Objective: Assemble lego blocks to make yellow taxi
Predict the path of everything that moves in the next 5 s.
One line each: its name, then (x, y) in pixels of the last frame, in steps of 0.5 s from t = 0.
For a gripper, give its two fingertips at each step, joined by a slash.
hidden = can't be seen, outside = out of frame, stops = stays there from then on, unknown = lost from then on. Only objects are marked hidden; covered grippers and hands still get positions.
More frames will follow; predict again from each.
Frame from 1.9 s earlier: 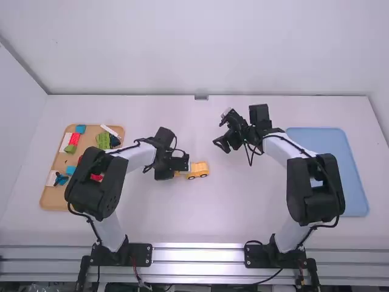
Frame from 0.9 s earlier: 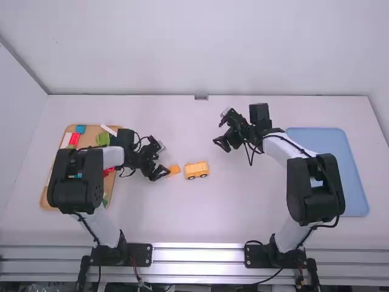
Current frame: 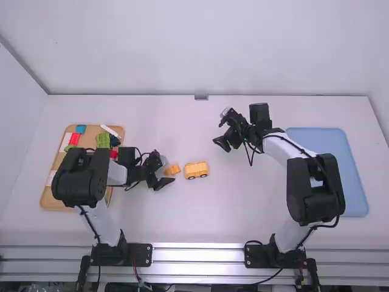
small yellow lego brick: (173, 170) (173, 170) (178, 169) (183, 168) (188, 167) (192, 166) (192, 166) (195, 167) (196, 167) stops
robot's left gripper: (168, 163)/(175, 179) (172, 169)/(174, 175) (171, 167)/(173, 173) (181, 165)/(183, 171) (187, 168)/(189, 174) (191, 164)/(193, 170) (191, 164)/(193, 170) (194, 165)/(195, 171) (195, 165)/(195, 171) (197, 165)/(198, 171) (198, 163)/(199, 171)
robot's right gripper: (214, 140)/(227, 123) (214, 140)/(227, 124) (212, 152)/(221, 134) (202, 176)/(201, 154) (199, 180)/(197, 157) (196, 182)/(194, 160) (195, 177)/(194, 164) stops

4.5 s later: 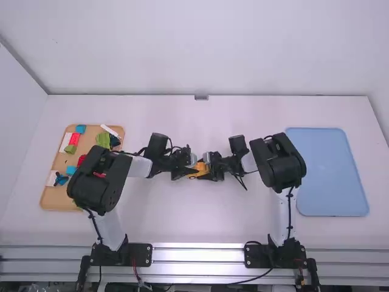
yellow wheeled lego car base: (198, 170) (198, 170) (196, 170) (231, 151) (267, 131) hidden hidden hidden (317, 156) stops
small yellow lego brick: (198, 167) (199, 166) (195, 167) (230, 148) (264, 130) hidden hidden hidden (320, 153) stops
robot's left gripper: (197, 165)/(198, 171) (198, 163)/(199, 171) (194, 158)/(195, 169) (171, 147)/(181, 167) (152, 150)/(170, 163) (149, 150)/(167, 159) (152, 143)/(170, 152) (160, 133)/(181, 148) (147, 130)/(171, 145) (126, 157)/(144, 161) (126, 174)/(135, 174)
robot's right gripper: (197, 176)/(196, 163) (197, 176)/(196, 163) (195, 176)/(194, 164) (201, 164)/(203, 152) (265, 136)/(276, 127) (318, 146)/(335, 148) (305, 148)/(330, 152) (274, 127)/(301, 123) (245, 125)/(270, 116) (266, 138)/(286, 136) (269, 160)/(280, 161)

